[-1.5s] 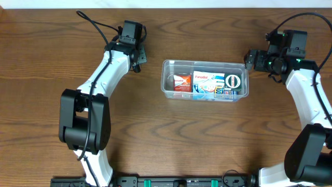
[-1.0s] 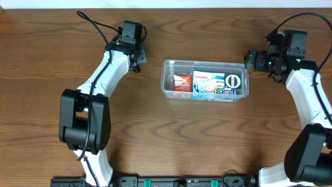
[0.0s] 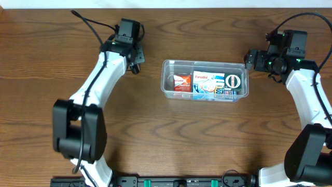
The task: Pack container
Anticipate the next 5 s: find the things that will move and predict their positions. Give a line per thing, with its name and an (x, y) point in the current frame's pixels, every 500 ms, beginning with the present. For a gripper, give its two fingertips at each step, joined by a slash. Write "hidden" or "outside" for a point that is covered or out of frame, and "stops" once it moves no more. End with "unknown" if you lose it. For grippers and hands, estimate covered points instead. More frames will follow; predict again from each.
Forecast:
small dark bottle with white cap: (133, 64) hidden hidden hidden hidden hidden hidden hidden hidden (165, 80) (165, 80)
robot's left gripper: (129, 54)/(135, 53) (139, 51)/(147, 51) (163, 64)/(171, 66) (166, 67)/(173, 68) (169, 67)/(176, 68) (168, 69)/(174, 70) (165, 69)/(178, 72) (163, 69)/(177, 72) (146, 51)/(165, 52) (92, 49)/(120, 42) (91, 49)/(119, 42)

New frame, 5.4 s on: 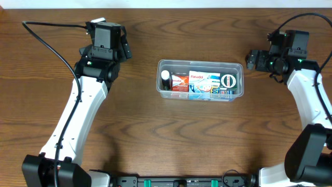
robot's left gripper: (91, 49)/(119, 42) (91, 49)/(119, 42) (91, 49)/(119, 42) (91, 49)/(119, 42) (91, 49)/(119, 42) (91, 49)/(119, 42) (91, 49)/(119, 42) (91, 49)/(119, 42) (91, 49)/(119, 42) (82, 53)/(112, 45) (70, 111)/(100, 101)
robot's right gripper: (247, 57)/(270, 61) (243, 50)/(274, 46) (261, 101)/(302, 87) (258, 134)/(295, 124) (247, 107)/(282, 99) (235, 104)/(265, 97) (233, 108)/(261, 102) stops

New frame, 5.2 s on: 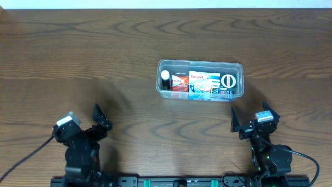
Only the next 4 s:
robot's left gripper: (70, 119)/(96, 107) (75, 112)/(99, 102) (79, 109)/(108, 104) (84, 107)/(113, 106) stops

